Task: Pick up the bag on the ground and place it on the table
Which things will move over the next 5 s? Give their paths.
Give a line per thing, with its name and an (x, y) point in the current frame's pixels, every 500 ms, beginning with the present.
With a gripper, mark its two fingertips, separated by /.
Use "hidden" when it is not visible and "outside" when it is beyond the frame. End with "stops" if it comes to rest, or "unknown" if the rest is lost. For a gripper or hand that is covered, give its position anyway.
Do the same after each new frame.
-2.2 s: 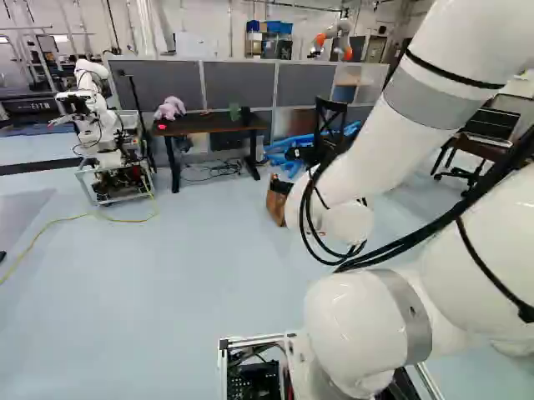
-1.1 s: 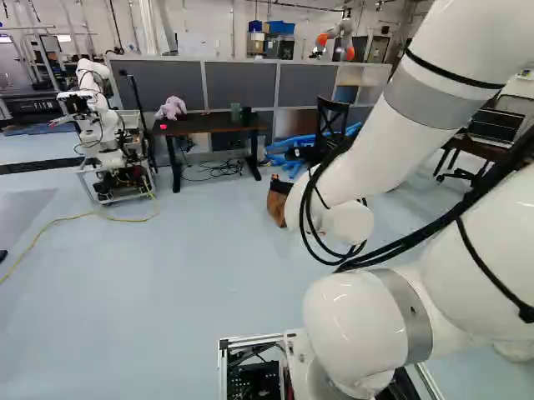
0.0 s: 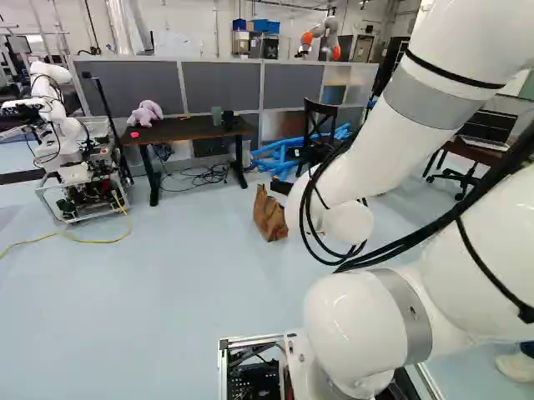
brown paper bag: (271, 215) (275, 225) (283, 236) (284, 248) (285, 261) stops
robot's right gripper: (276, 179)/(312, 178) (276, 179)/(312, 178) (276, 179)/(312, 178) (276, 179)/(312, 178) (275, 176)/(310, 174) (272, 174)/(306, 173) (272, 180)/(303, 179) (273, 187)/(302, 186) (272, 193)/(300, 193) (271, 200)/(297, 200) (270, 208)/(295, 208)

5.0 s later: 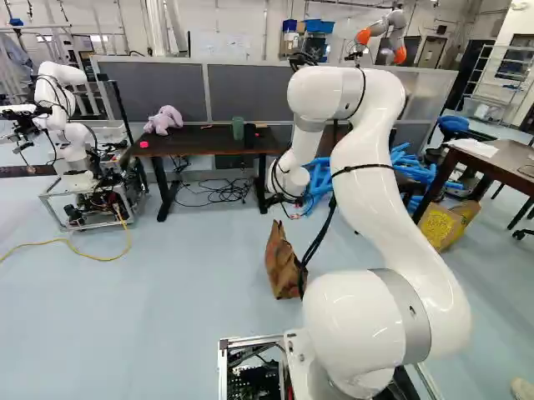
robot's right gripper: (270, 208)/(295, 208) (271, 220)/(296, 219) (272, 226)/(297, 226) (272, 230)/(296, 230) (272, 238)/(294, 232) (272, 247)/(294, 240) (273, 253)/(294, 246) (273, 257)/(295, 251) (280, 258)/(287, 255) (283, 257)/(284, 257) (284, 260)/(285, 260)

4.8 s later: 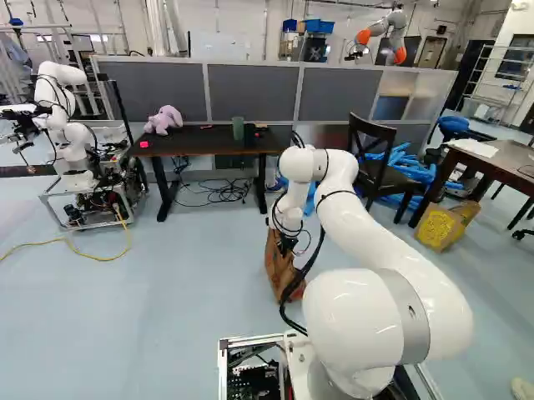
brown paper bag: (285, 267) (285, 271) (287, 276) (288, 279) (290, 278) (291, 276) (293, 274) (295, 270) (296, 266) (298, 262) (301, 261)
robot's right gripper: (284, 259)/(284, 258) (285, 262)/(286, 262) (287, 266)/(287, 266) (288, 270)/(289, 270) (289, 271)/(290, 270) (291, 269)/(292, 268) (292, 264)/(293, 264) (293, 258)/(294, 258) (294, 254)/(295, 254) (296, 251)/(297, 251) (298, 248)/(299, 247)

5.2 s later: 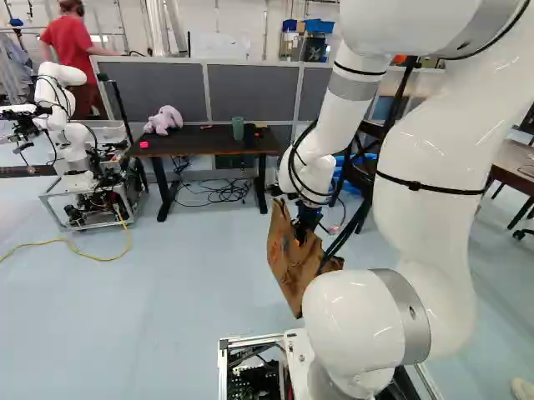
brown paper bag: (302, 261) (306, 260) (308, 254) (309, 246) (308, 238) (309, 229) (310, 221) (311, 211) (312, 200) (312, 188) (312, 176)
robot's right gripper: (299, 247)/(301, 246) (303, 245)/(304, 244) (306, 240)/(307, 239) (306, 231)/(307, 230) (304, 222)/(305, 222) (303, 213)/(304, 213) (304, 205)/(305, 204) (304, 192)/(305, 191) (305, 180)/(306, 180) (304, 168)/(305, 168) (303, 156)/(305, 156)

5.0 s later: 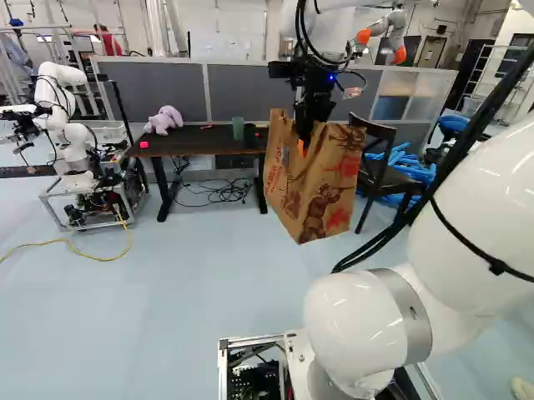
brown paper bag: (312, 176) (312, 162) stops
robot's right gripper: (303, 156)/(305, 156) (303, 144)/(305, 144) stops

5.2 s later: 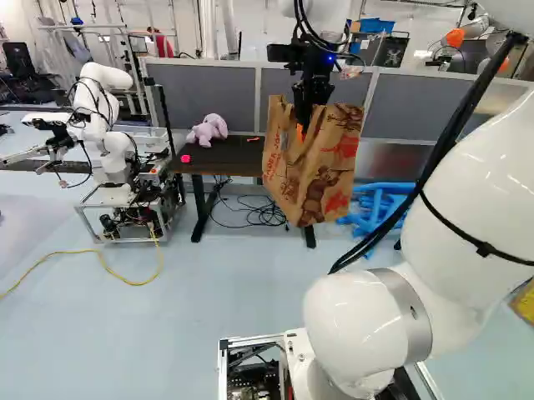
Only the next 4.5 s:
brown paper bag: (310, 159) (310, 159) (310, 159) (310, 159) (310, 159) (310, 159) (310, 159) (307, 158) (301, 155) (294, 152)
robot's right gripper: (302, 141)/(303, 141) (302, 141)/(303, 141) (302, 141)/(303, 141) (302, 141)/(303, 141) (302, 141)/(303, 141) (302, 141)/(303, 141) (302, 141)/(303, 141) (298, 140)/(299, 140) (294, 138)/(295, 138) (288, 135)/(290, 135)

